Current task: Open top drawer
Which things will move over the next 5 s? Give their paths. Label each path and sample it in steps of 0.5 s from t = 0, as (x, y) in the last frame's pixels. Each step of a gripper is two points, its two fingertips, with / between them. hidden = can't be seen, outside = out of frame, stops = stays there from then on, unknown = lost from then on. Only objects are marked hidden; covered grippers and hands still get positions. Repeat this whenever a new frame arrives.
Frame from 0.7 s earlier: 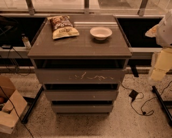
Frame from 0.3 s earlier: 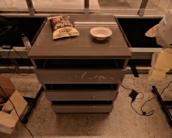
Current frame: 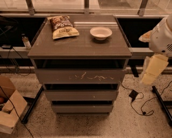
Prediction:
gray scratched drawer: (80, 72) (80, 72) (80, 72) (80, 72) (80, 72) (80, 72) (80, 72) (80, 72) (80, 73) (80, 75) (79, 77)
robot gripper: (139, 39)/(144, 85) (130, 43)/(131, 86) (124, 46)/(122, 88) (119, 50)/(115, 90) (110, 56)/(105, 91) (105, 59)/(99, 90) (100, 63)/(93, 90) (95, 66)/(89, 88) (93, 68)/(89, 82) (91, 73)/(90, 79) (90, 78)/(90, 82)

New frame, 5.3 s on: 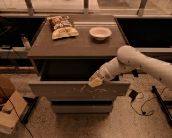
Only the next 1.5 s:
gray scratched drawer: (79, 78) (80, 80) (80, 81) (80, 82)
robot gripper: (89, 80)/(89, 84) (90, 83)/(89, 89) (94, 83)/(92, 99) (99, 84)/(96, 109)

